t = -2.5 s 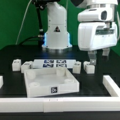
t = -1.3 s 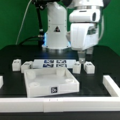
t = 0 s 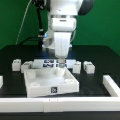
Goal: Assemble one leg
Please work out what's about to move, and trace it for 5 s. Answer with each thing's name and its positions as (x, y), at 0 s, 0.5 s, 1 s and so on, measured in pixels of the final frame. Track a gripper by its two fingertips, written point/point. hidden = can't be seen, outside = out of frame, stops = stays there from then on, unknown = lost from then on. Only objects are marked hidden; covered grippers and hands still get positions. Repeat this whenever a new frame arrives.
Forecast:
white square tabletop: (51, 81) (51, 81) (51, 81) (51, 81) (51, 82) (51, 83) (59, 83) (76, 85) (82, 87) stops
gripper: (62, 67)/(62, 62) (53, 69)/(51, 63) (50, 75)/(49, 67) (51, 75)/(50, 69) (51, 72)/(51, 71) (51, 72)/(50, 71) (61, 73)/(61, 72) (78, 74)/(78, 74) (84, 76)/(83, 75) (84, 78)/(82, 73) (85, 79)/(82, 72)

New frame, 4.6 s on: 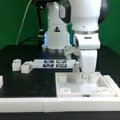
white table leg with tags: (77, 67) (77, 67) (77, 67) (77, 67) (77, 67) (77, 67) (77, 67) (77, 67) (76, 67) (75, 67) (73, 67)
gripper: (84, 79)/(82, 73) (85, 79)/(82, 72) (86, 68)/(84, 62) (83, 68)/(87, 63) (81, 67)/(94, 64) (82, 67)/(97, 64) (83, 64)/(98, 61) (84, 65)/(98, 62) (83, 69)/(97, 65) (81, 69)/(94, 66) (83, 68)/(92, 66)

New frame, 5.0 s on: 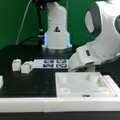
white table leg with tags: (90, 67) (90, 67) (91, 64) (91, 60) (91, 57) (92, 55) (95, 55) (100, 56) (100, 59) (100, 62) (106, 67)
gripper: (83, 68)/(92, 66) (85, 68)/(91, 67) (87, 62)/(93, 61) (89, 65)/(95, 64) (87, 60)/(94, 59) (90, 54)/(97, 53) (90, 55)/(98, 54) (97, 57)/(105, 56) (97, 57)/(105, 56) (95, 62)/(103, 62) (101, 67)/(110, 66)

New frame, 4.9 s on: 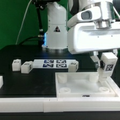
white table leg with tags: (107, 66) (103, 67) (105, 72) (106, 75) (107, 76) (106, 76) (107, 77) stops
gripper: (101, 66)/(110, 65) (98, 67)/(106, 67) (99, 73)/(107, 72) (101, 74)/(109, 73) (102, 78)/(110, 77) (99, 79)/(109, 77) (95, 79)/(113, 77) (97, 73)/(116, 71) (101, 73)/(119, 70) (97, 71)/(117, 67) (97, 72)/(117, 69)

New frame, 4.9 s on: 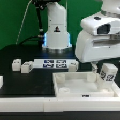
white square tabletop: (81, 87) (82, 87) (83, 86) (83, 86) stops
gripper: (98, 72)/(118, 69) (100, 72)/(112, 70) (101, 72)/(110, 70) (103, 71)/(113, 72) (105, 71)/(115, 74) (103, 70)/(119, 76) (97, 73)/outside (98, 75)/(119, 73) (102, 75)/(115, 73) (103, 75)/(113, 74) (101, 75)/(112, 76)

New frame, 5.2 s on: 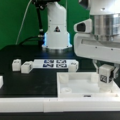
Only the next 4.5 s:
gripper: (103, 74)/(112, 76) (108, 73)/(115, 77) (101, 73)/outside (97, 75)/outside (97, 78)/(117, 74) (102, 77)/(112, 75) (101, 76)/(112, 77) (103, 75)/(110, 78) (101, 74)/(113, 80) (96, 76)/(119, 78)

